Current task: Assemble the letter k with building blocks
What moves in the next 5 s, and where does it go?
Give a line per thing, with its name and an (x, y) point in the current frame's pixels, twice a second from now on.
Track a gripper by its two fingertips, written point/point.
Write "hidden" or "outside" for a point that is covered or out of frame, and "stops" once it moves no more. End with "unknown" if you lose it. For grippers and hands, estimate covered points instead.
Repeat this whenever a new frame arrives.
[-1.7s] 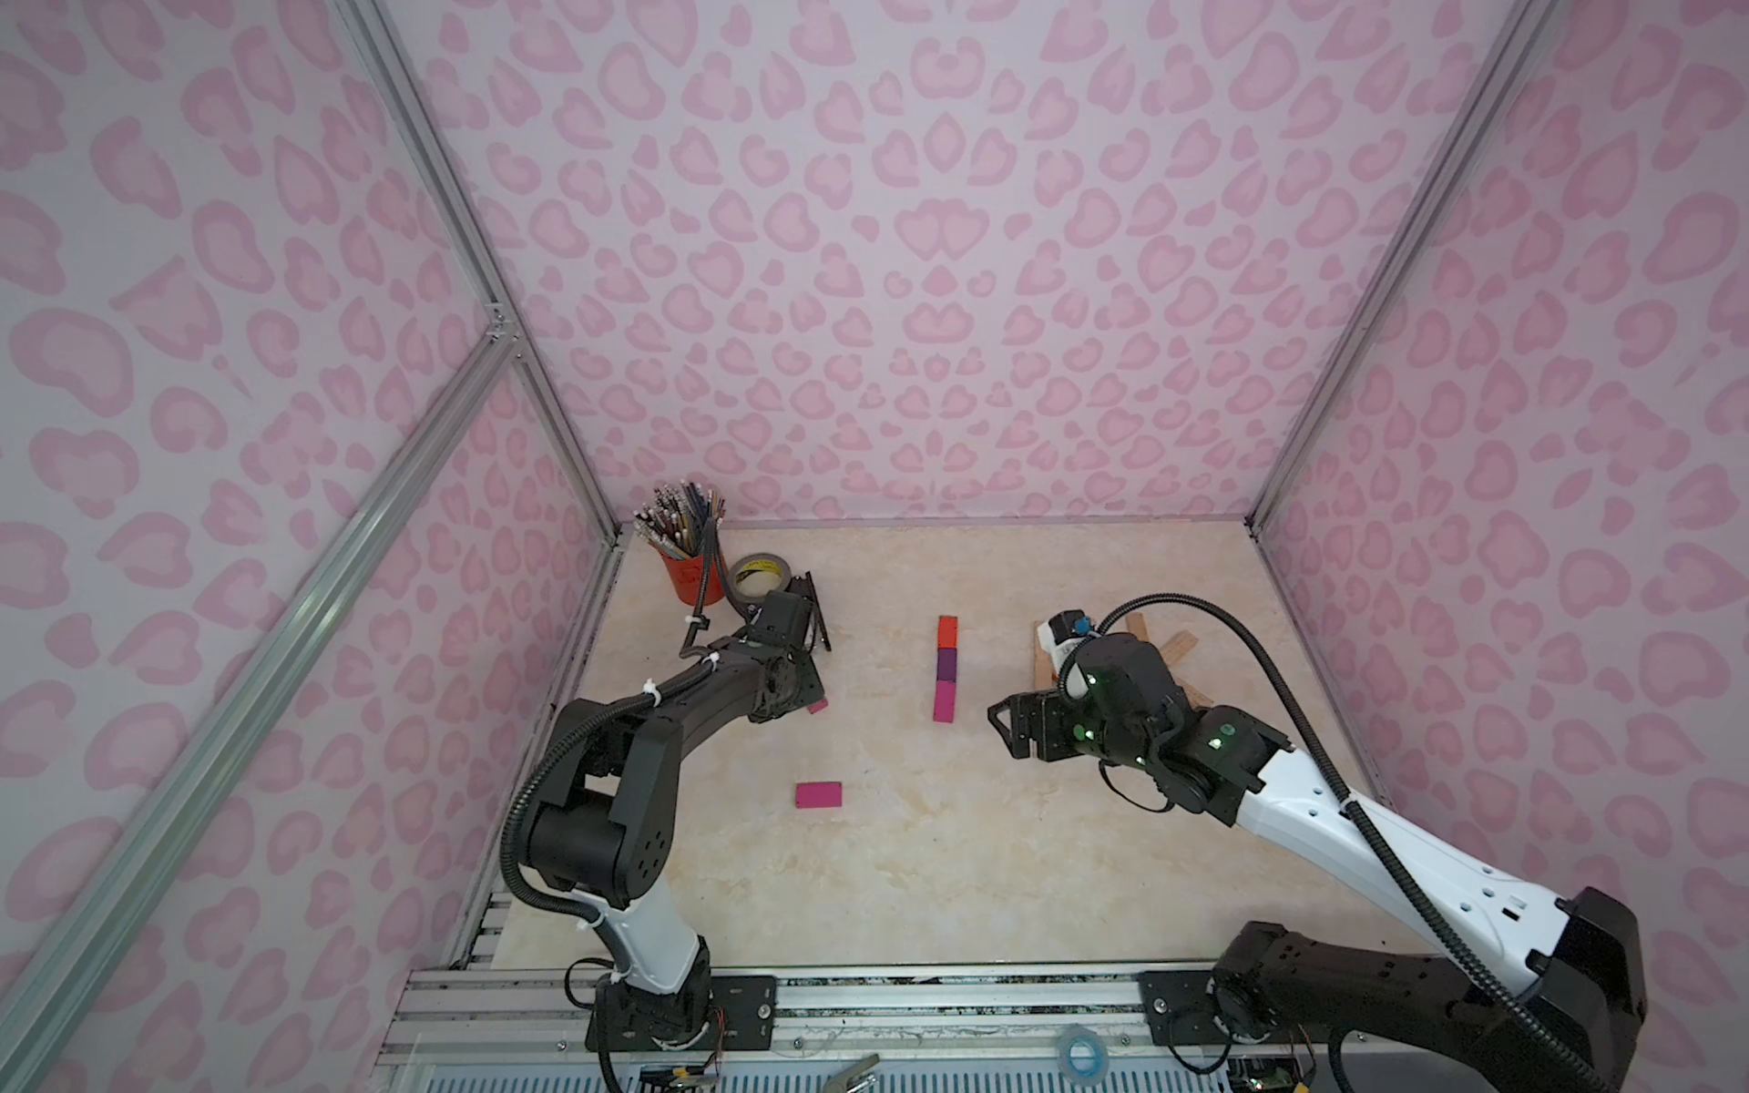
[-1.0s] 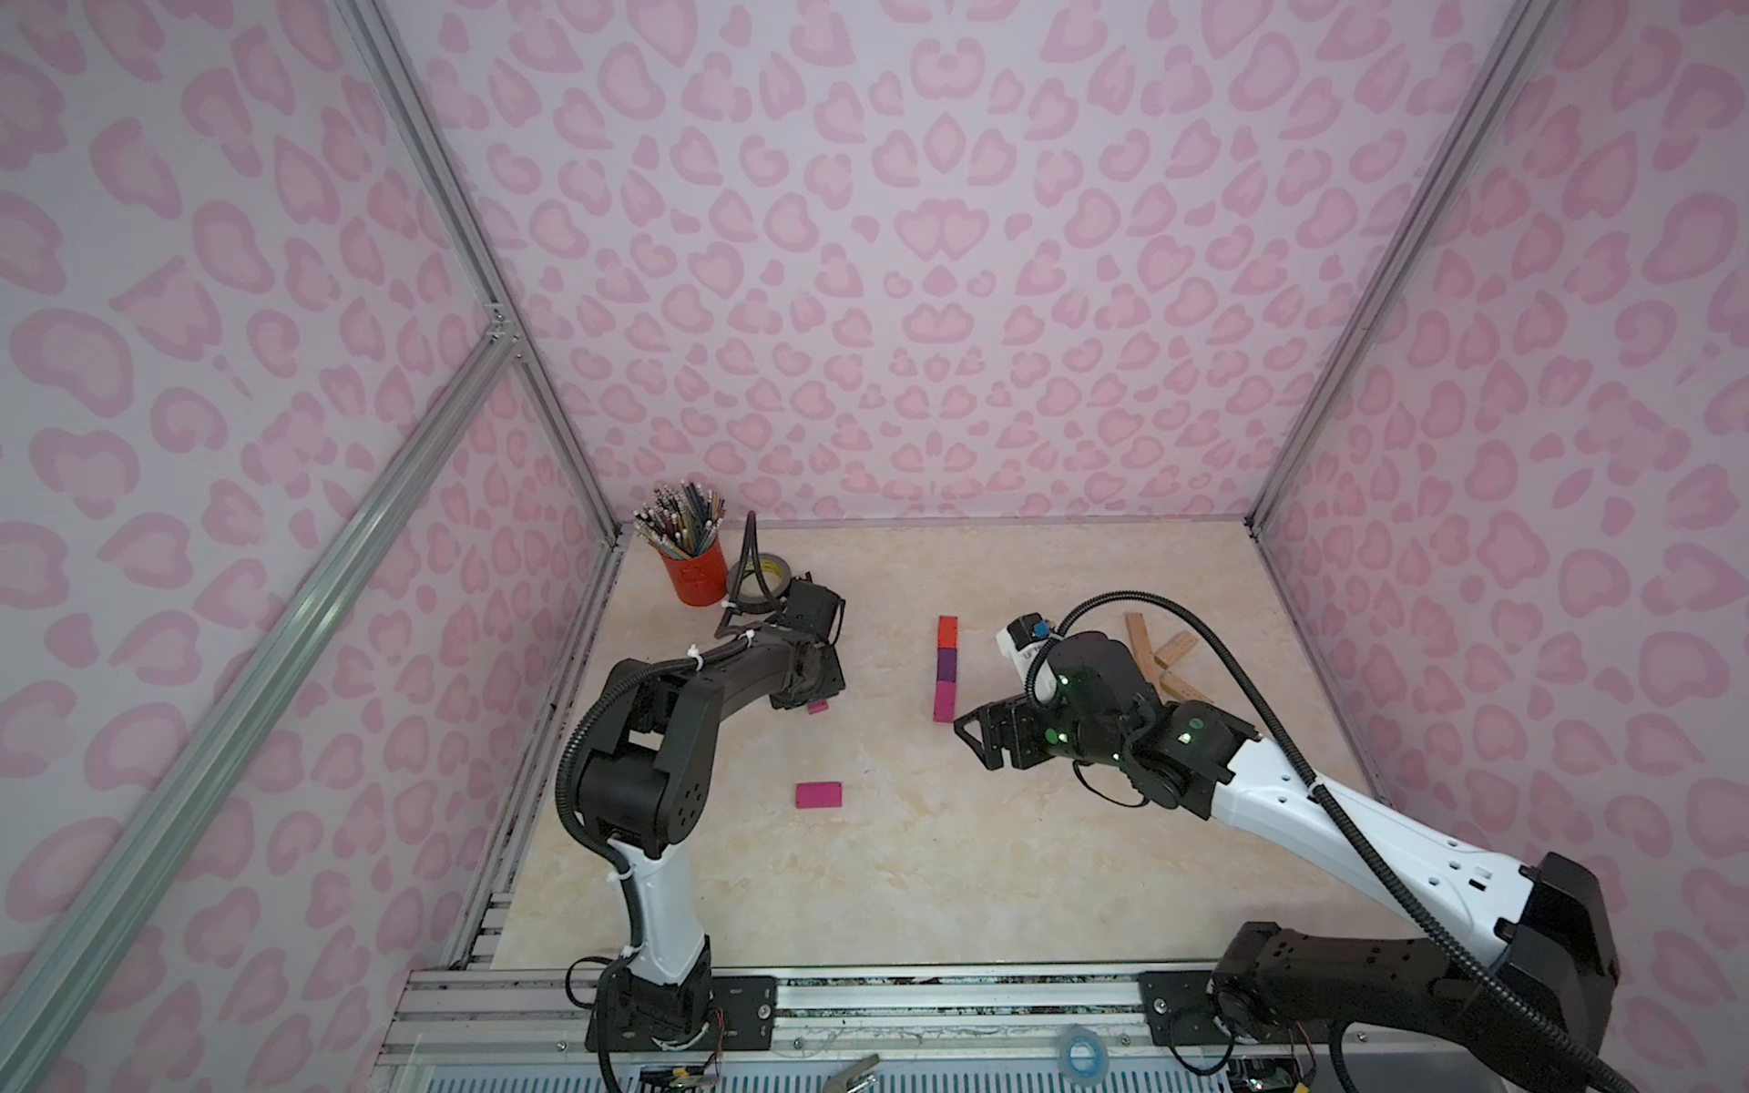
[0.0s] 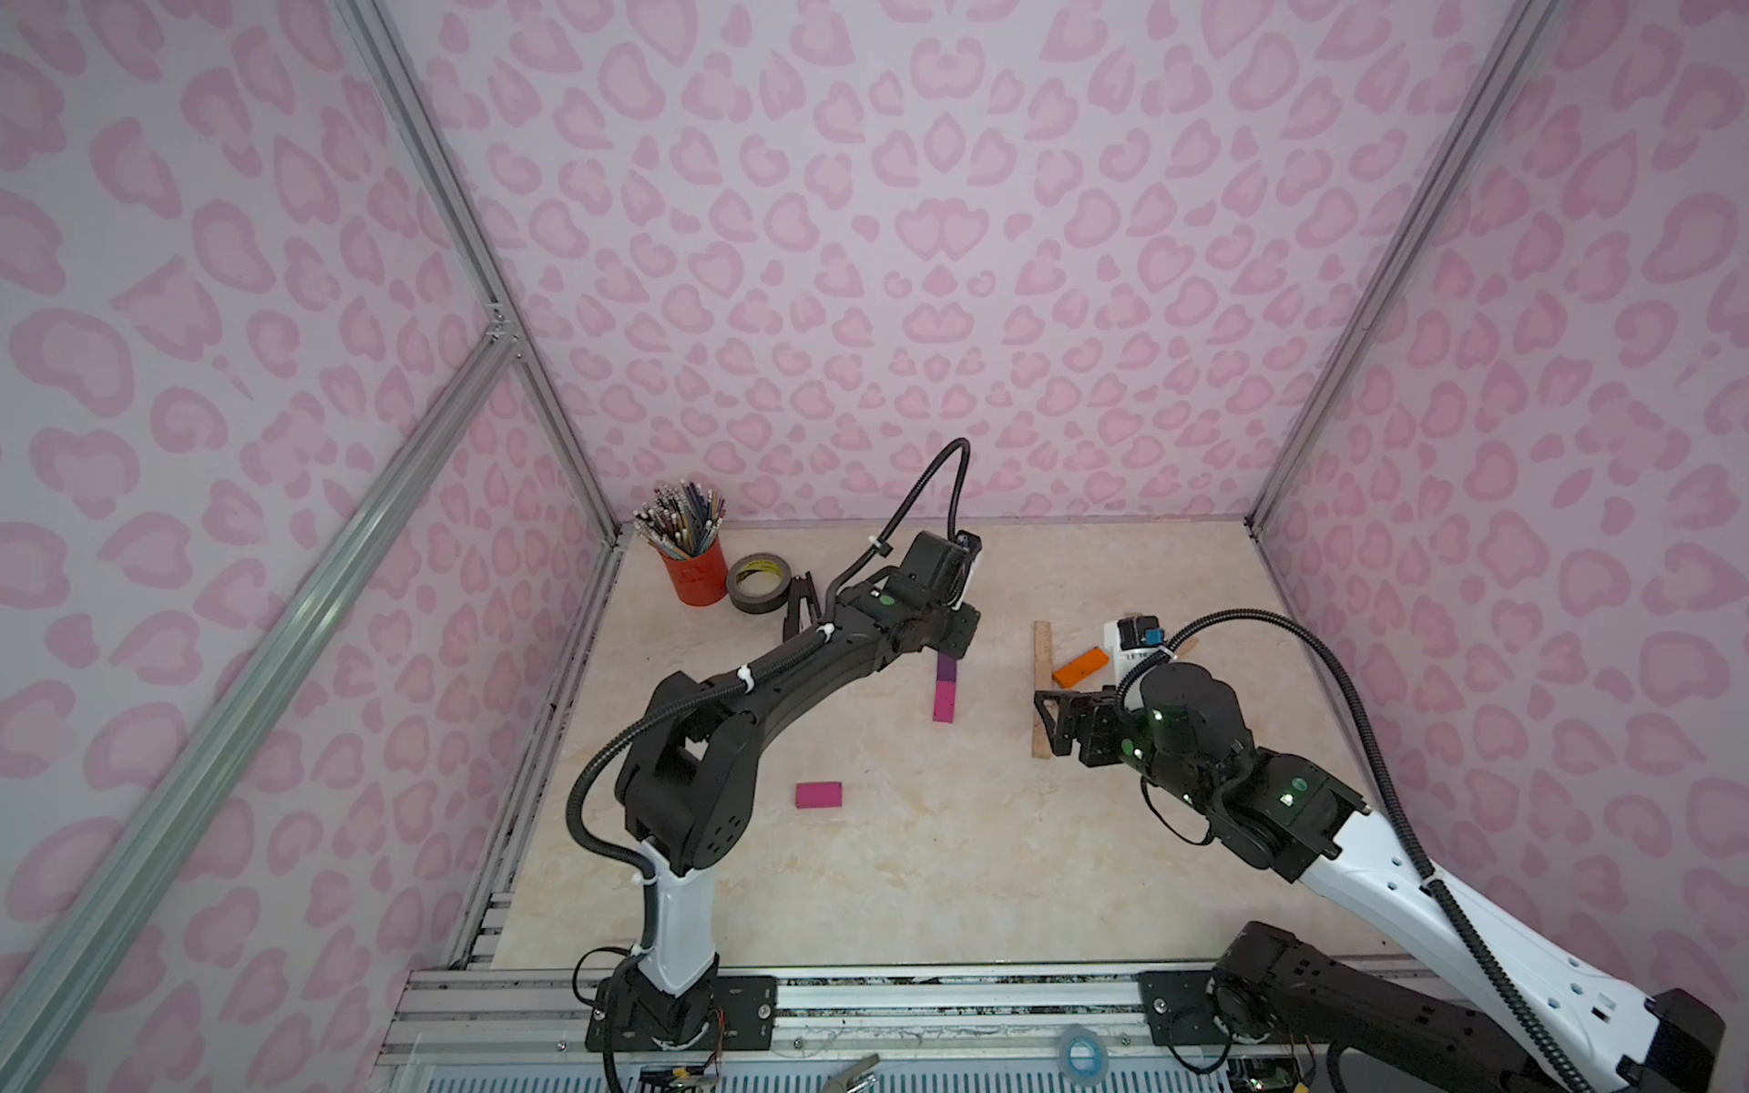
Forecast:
robot's left gripper: (947, 615)/(965, 623) (1001, 612)/(1016, 623) (990, 631)/(1004, 643) (984, 634)/(999, 648) (978, 630)/(996, 647) (974, 633)/(991, 649) (973, 633)/(989, 648) (971, 632)/(987, 647) (972, 625)/(989, 641) (952, 593)/(979, 609) (785, 708)/(847, 698)

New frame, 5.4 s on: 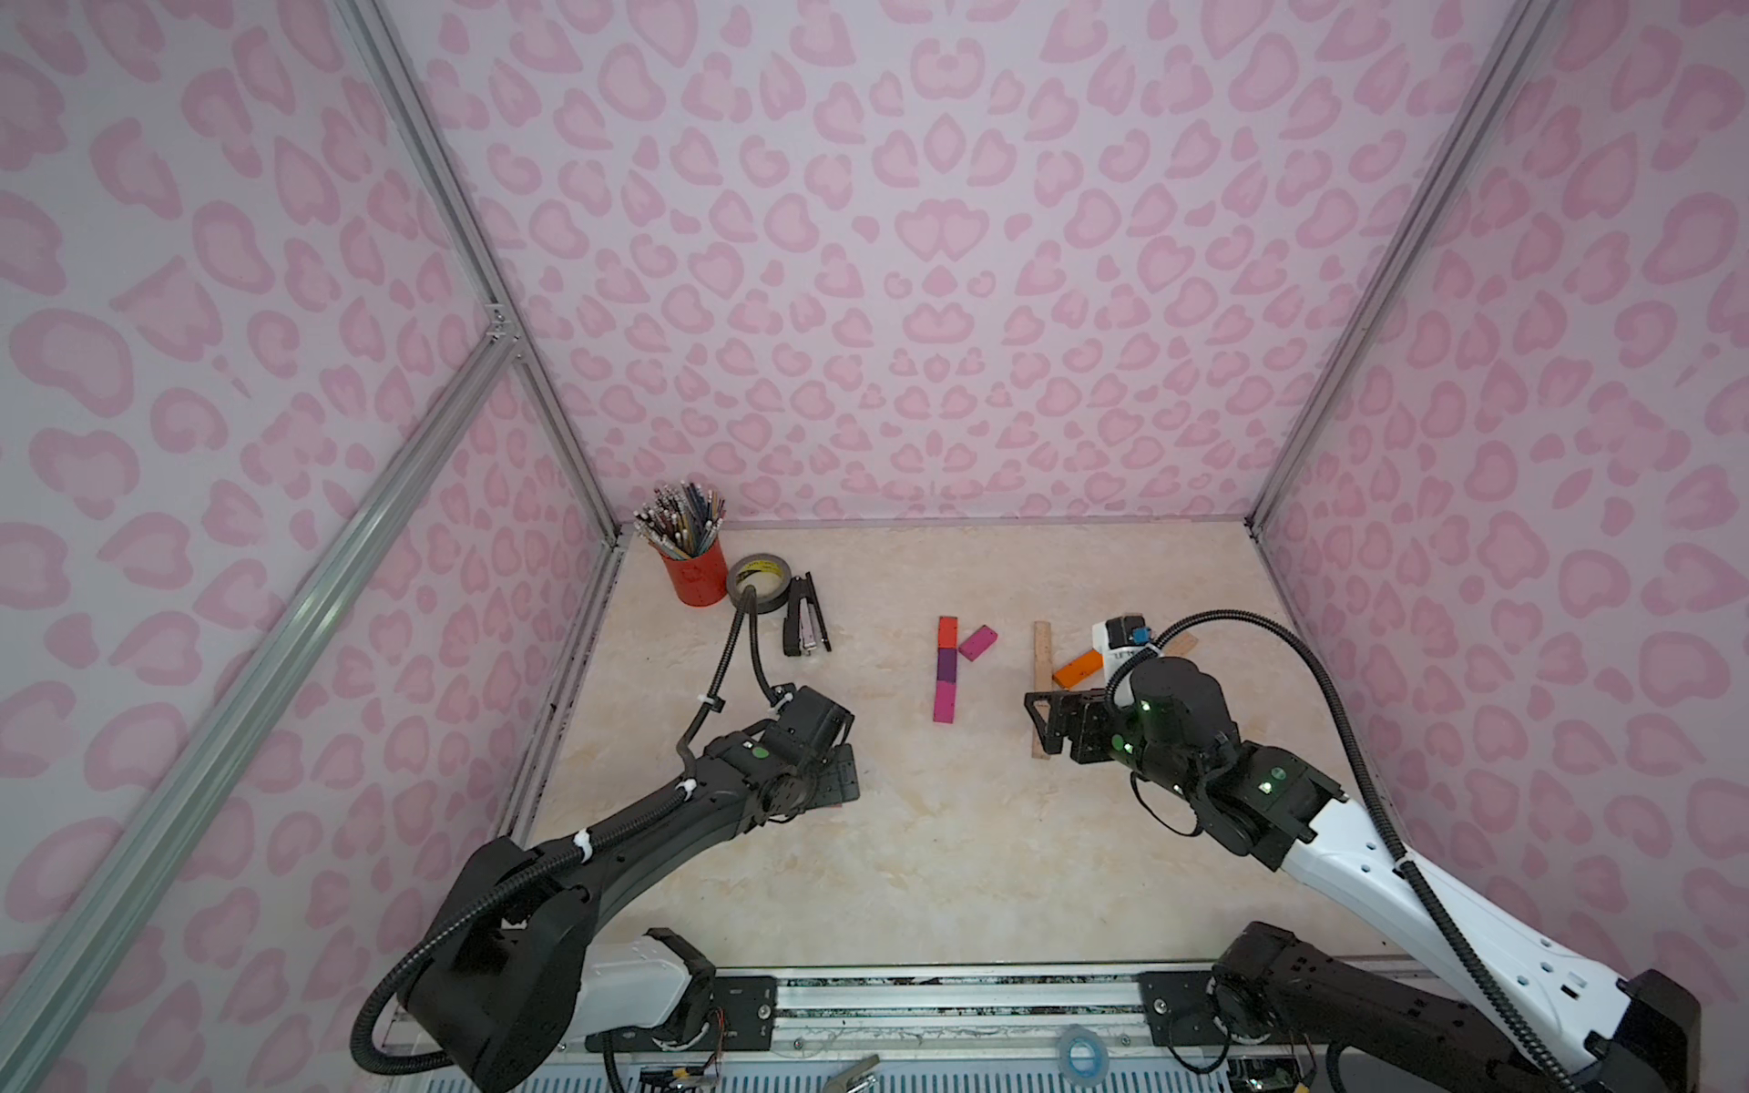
robot's left gripper: (775, 788)/(844, 774) (788, 800)/(840, 793) (858, 770)/(902, 774) (944, 751)/(984, 769) (953, 741)/(1000, 765) (848, 695)/(900, 702) (812, 730)/(858, 779) (818, 745)/(859, 804) (833, 741)/(871, 797) (846, 730)/(881, 786) (844, 727)/(880, 783)
robot's right gripper: (1027, 698)/(1087, 695) (1028, 698)/(1088, 695) (1034, 694)/(1094, 692) (1062, 699)/(1125, 698) (1068, 703)/(1132, 697) (1011, 723)/(1066, 690) (955, 767)/(989, 728) (961, 785)/(980, 754) (979, 770)/(987, 756) (994, 719)/(1003, 707) (982, 701)/(992, 690)

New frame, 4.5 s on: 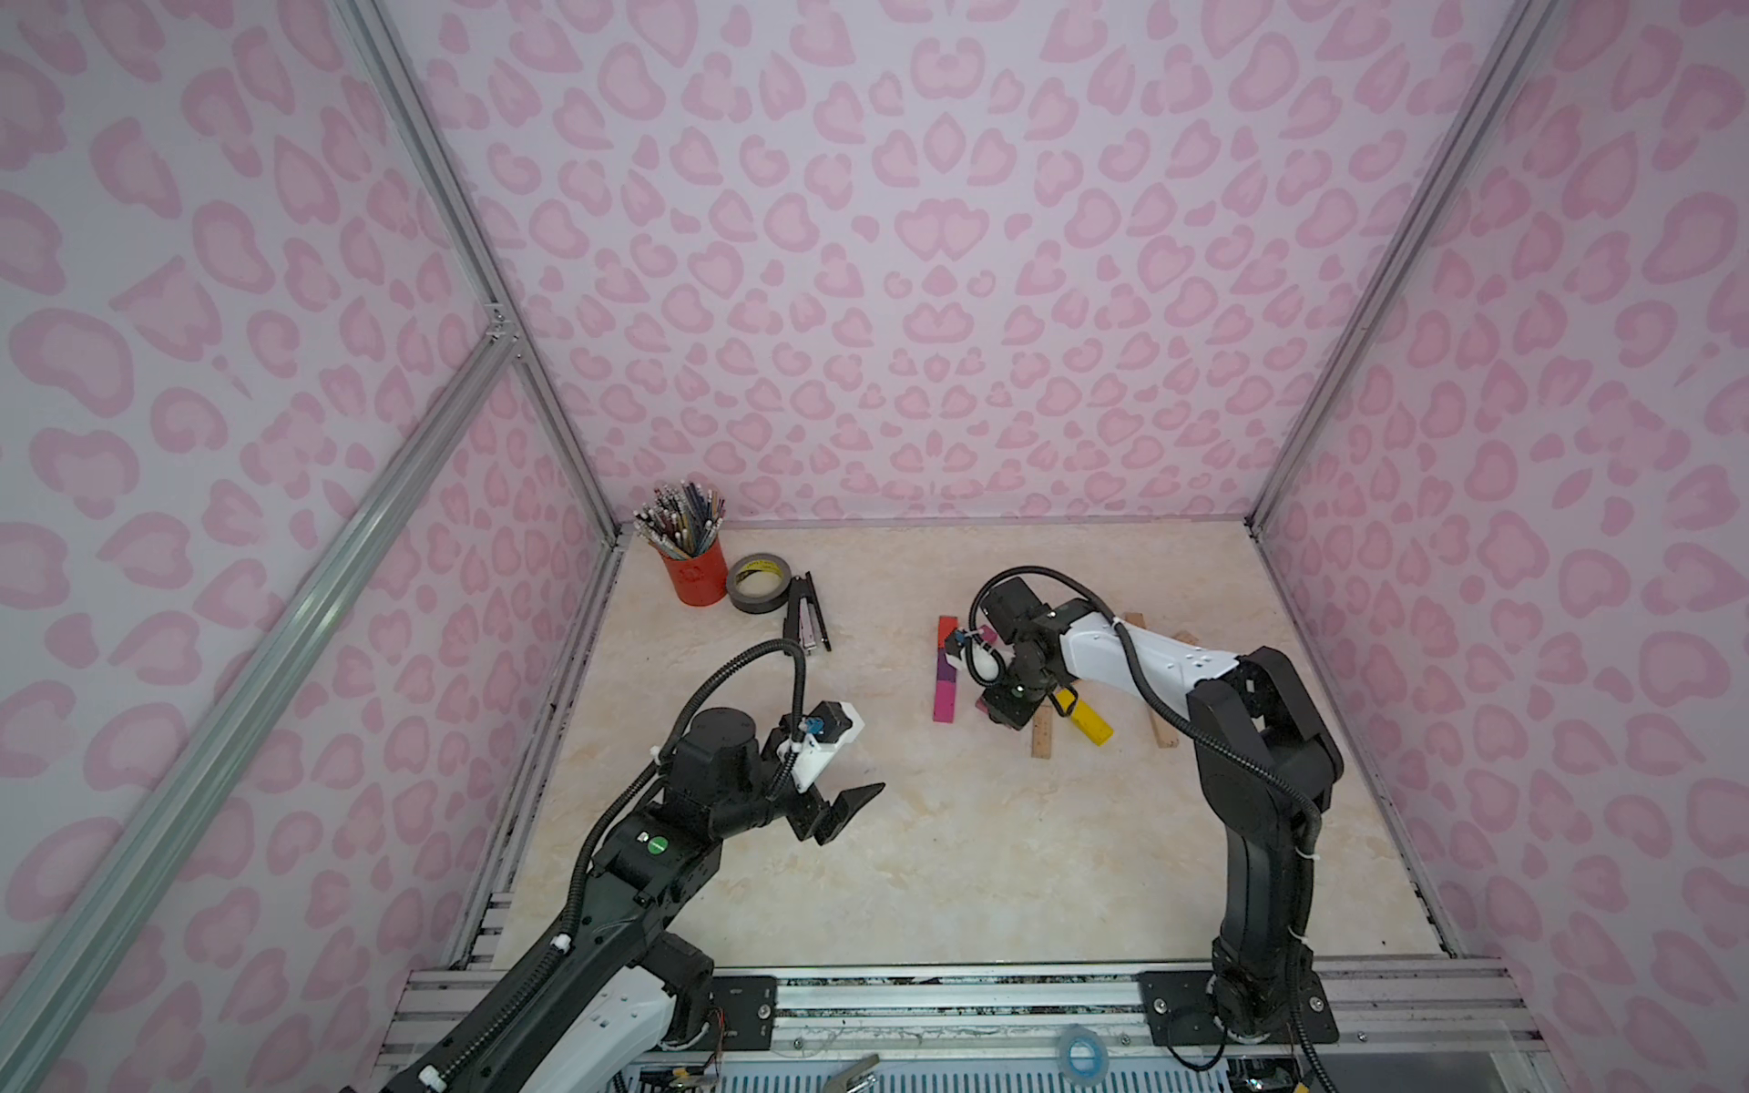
robot's left gripper: (846, 730)/(881, 786) (844, 727)/(880, 783) (841, 725)/(877, 780) (841, 724)/(876, 779) (840, 724)/(876, 779) (840, 724)/(876, 780) (835, 710)/(874, 762) (729, 676)/(800, 685) (639, 718)/(710, 694) (643, 715)/(711, 693) (669, 666)/(736, 657)
robot's right gripper: (994, 719)/(1003, 707) (982, 701)/(992, 690) (976, 688)/(985, 677) (970, 685)/(986, 669) (973, 688)/(987, 673) (973, 690)/(987, 676) (978, 671)/(1001, 649) (1094, 661)/(1164, 650) (1166, 703)/(1237, 715) (1153, 674)/(1214, 679) (1150, 664)/(1211, 668)

